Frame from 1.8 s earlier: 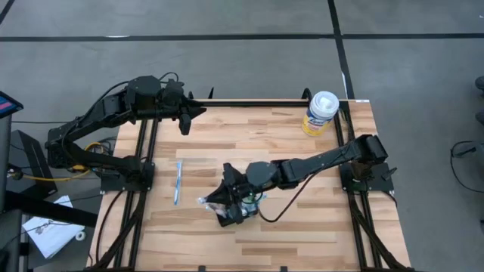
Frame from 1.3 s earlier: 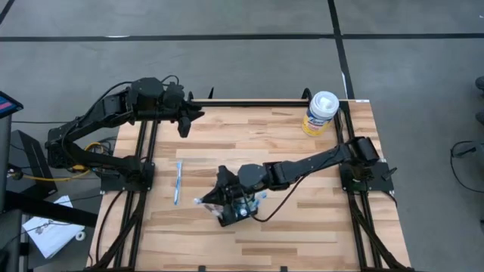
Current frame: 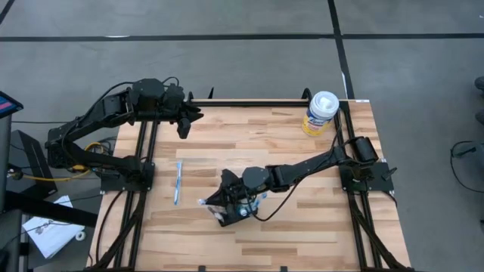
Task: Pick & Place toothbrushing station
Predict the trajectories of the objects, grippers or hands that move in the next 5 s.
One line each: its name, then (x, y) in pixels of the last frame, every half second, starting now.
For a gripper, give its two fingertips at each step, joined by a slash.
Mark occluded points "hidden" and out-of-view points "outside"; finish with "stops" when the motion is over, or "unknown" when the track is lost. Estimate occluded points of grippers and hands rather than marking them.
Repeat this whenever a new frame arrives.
wrapped blue toothbrush: (178, 182) (178, 182) (178, 182) (178, 182) (178, 182) (178, 182) (178, 182) (178, 182) (178, 182) (187, 165) (202, 136)
robot's left gripper: (201, 110)/(203, 114) (201, 110)/(203, 114) (201, 110)/(203, 114) (201, 110)/(203, 115) (202, 124)/(205, 128) (209, 136)/(216, 139) (191, 151)/(199, 151) (177, 165)/(185, 166) (177, 168)/(185, 169) (187, 166)/(188, 166) (192, 106)/(192, 106)
robot's right gripper: (204, 202)/(204, 202) (204, 204)/(204, 203) (205, 207)/(204, 201) (207, 199)/(205, 193) (230, 164)/(231, 156) (260, 131)/(262, 122) (274, 124)/(274, 116) (276, 123)/(276, 114) (275, 122)/(275, 114) (273, 117)/(274, 111) (274, 112)/(274, 106)

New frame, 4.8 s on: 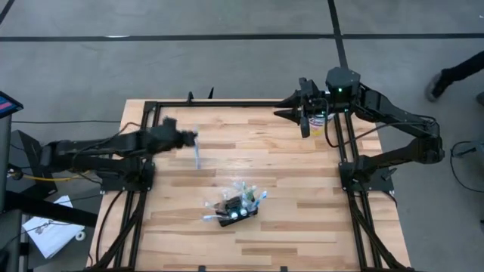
wrapped blue toothbrush: (197, 147) (210, 119) (259, 156) (253, 179) (252, 182) (254, 187) (253, 194) (250, 194) (249, 193) (249, 203) (249, 201)
robot's left gripper: (197, 134)/(197, 134) (206, 107)/(206, 108) (259, 148)/(259, 148) (255, 179)/(255, 179) (255, 169)/(255, 170) (258, 180)/(258, 180) (260, 186)/(260, 187) (255, 186)/(255, 186) (254, 183)/(254, 184) (255, 195)/(255, 195) (256, 192)/(256, 192)
robot's right gripper: (274, 113)/(274, 107) (273, 111)/(274, 105) (275, 105)/(275, 99) (274, 110)/(275, 104) (273, 113)/(274, 107) (273, 113)/(274, 107) (273, 113)/(274, 107) (272, 116)/(273, 110) (272, 117)/(272, 110) (272, 118)/(272, 112) (271, 123)/(272, 117)

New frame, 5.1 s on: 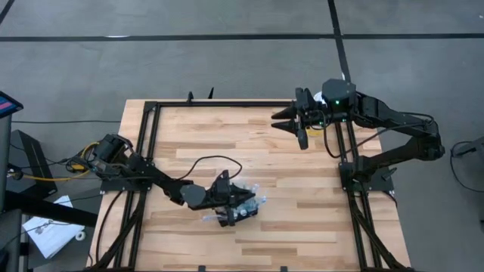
wrapped blue toothbrush: (249, 201) (248, 205) (246, 210) stops
robot's left gripper: (255, 192)/(255, 193) (256, 201)/(256, 201) (256, 198)/(257, 205) (255, 196)/(257, 207) (253, 199)/(255, 209) (247, 192)/(248, 202) (232, 140)/(236, 150) (191, 90)/(197, 98) (131, 91)/(132, 99) (110, 93)/(111, 99) (100, 92)/(101, 97)
robot's right gripper: (271, 125)/(271, 118) (271, 125)/(271, 119) (271, 125)/(271, 119) (271, 126)/(271, 119) (272, 128)/(271, 121) (271, 128)/(271, 121) (270, 107)/(271, 101) (266, 87)/(270, 81) (310, 80)/(311, 73) (388, 98)/(388, 92) (402, 120)/(404, 118)

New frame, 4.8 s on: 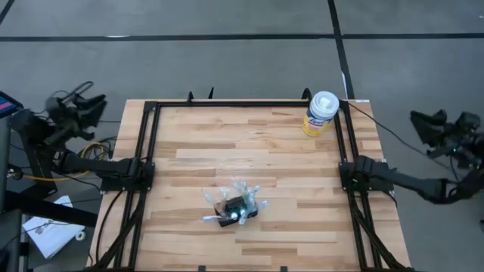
robot's left gripper: (107, 95)/(109, 100) (101, 92)/(101, 96) (112, 102)/(112, 111) (180, 130)/(182, 137) (192, 148)/(193, 154) (195, 169)/(193, 175) stops
robot's right gripper: (408, 114)/(408, 109) (408, 117)/(412, 118) (372, 110)/(375, 106) (319, 124)/(320, 120) (307, 135)/(310, 129) (300, 153)/(301, 147) (300, 157)/(300, 151) stops

